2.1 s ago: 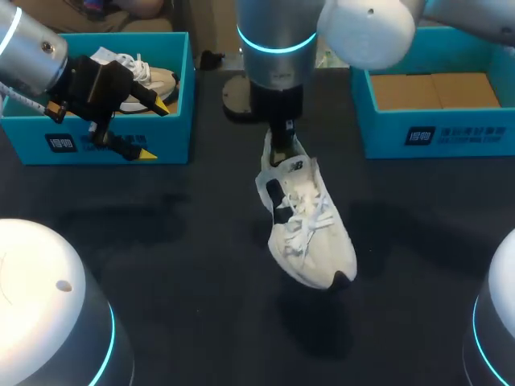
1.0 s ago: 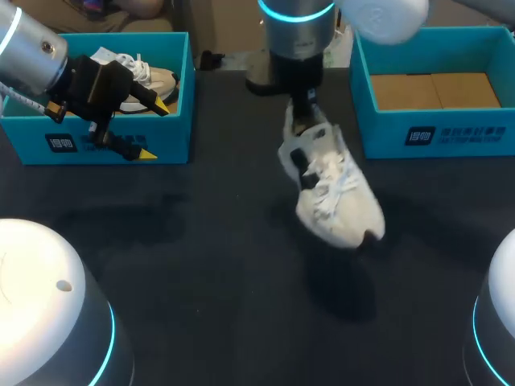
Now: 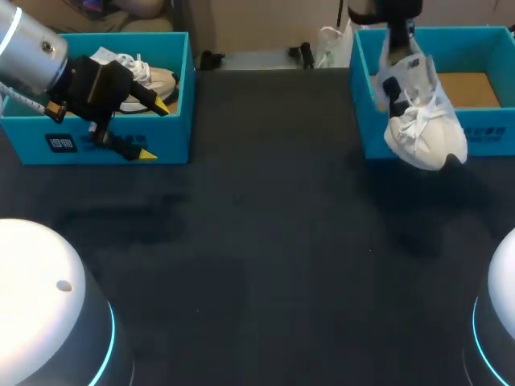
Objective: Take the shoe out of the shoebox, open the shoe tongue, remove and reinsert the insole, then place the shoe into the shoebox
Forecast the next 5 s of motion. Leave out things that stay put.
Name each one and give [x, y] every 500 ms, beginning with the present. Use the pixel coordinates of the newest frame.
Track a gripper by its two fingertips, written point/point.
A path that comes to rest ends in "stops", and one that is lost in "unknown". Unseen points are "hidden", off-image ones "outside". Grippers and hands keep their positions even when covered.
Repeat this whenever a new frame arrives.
white sneaker with black accents: [420, 107] [423, 96] [440, 91] [474, 88] [509, 83] [512, 80] [513, 82] [507, 79] [495, 70] [485, 62] [475, 54]
robot's right gripper: [397, 50]/[396, 47] [406, 34]/[405, 29] [408, 35]/[407, 31] [451, 31]/[451, 28] [494, 31]/[494, 27] [496, 29]/[496, 25] outside outside outside outside outside

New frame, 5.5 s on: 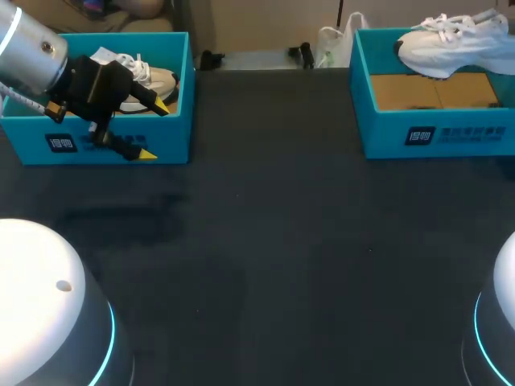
white sneaker with black accents: [465, 47] [460, 60] [455, 73] [451, 85] [447, 94] [447, 104] stops
robot's right gripper: outside outside outside outside [511, 93]/outside [510, 109]/[513, 108] [507, 115]/[513, 114] [502, 115]/outside [501, 99]/outside [494, 86]/outside [484, 88]/outside

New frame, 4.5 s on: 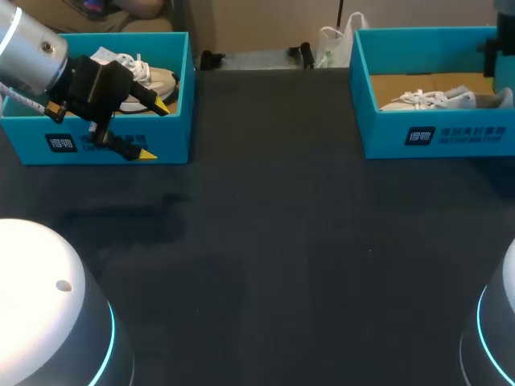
robot's left gripper: [165, 117]/[154, 157] [165, 117]/[154, 157] [147, 102]/[127, 142] [133, 88]/[99, 118] [137, 92]/[96, 114] [119, 96]/[76, 104] [89, 77]/[47, 78] [71, 74]/[30, 73] [75, 68]/[34, 67] [79, 64]/[41, 61] [73, 57]/[36, 54]
robot's right gripper: [494, 86]/outside [484, 88]/outside stops

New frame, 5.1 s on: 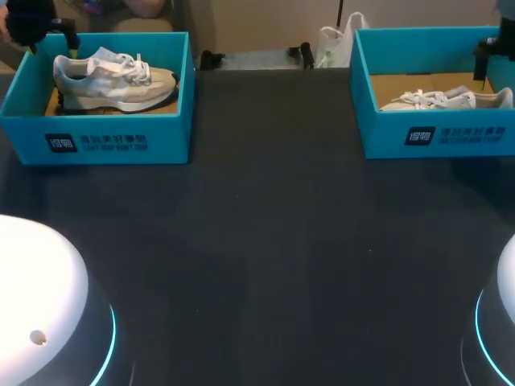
beige and white sneaker: [114, 83] [114, 83] [114, 83] [114, 83] [114, 83] [112, 80] [105, 63] [94, 36] [84, 8] [81, 4] [86, 5]
robot's left gripper: [73, 56]/[36, 53] [70, 57]/[48, 55] [66, 62]/[51, 61] [65, 72]/[49, 71] [66, 79]/[51, 77] [64, 83]/[58, 83] [55, 68]/[50, 68] [35, 37]/[29, 37] [19, 8]/[12, 7] [14, 2]/[7, 1] [19, 3]/[12, 2]

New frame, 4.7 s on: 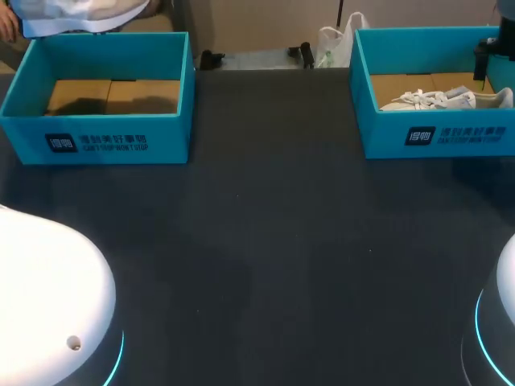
beige and white sneaker: [81, 4] [89, 6] [102, 24] [123, 51] [147, 80] [172, 106] [204, 135] [249, 158] [275, 179] [280, 181] [286, 188]
robot's left gripper: [14, 3]/[7, 2] [20, 6]/[13, 5] [32, 30]/[25, 29] [47, 55]/[39, 54] [68, 82]/[60, 80] [89, 108]/[81, 106] [118, 139]/[110, 138] [161, 161]/[153, 161] [188, 180]/[181, 179] [195, 183]/[187, 182] [199, 186]/[192, 186]

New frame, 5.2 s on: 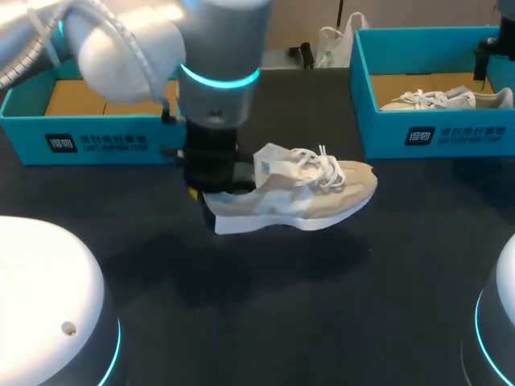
beige and white sneaker: [289, 192] [297, 220] [299, 231] [298, 236] stops
robot's left gripper: [205, 196]/[198, 196] [219, 224]/[212, 224] [227, 233]/[220, 233] [228, 240]/[216, 239] [247, 229]/[205, 229] [240, 207]/[198, 219] [228, 195]/[189, 216] [225, 194]/[187, 217] [208, 186]/[182, 215] [199, 194]/[183, 226] [197, 204]/[187, 236]

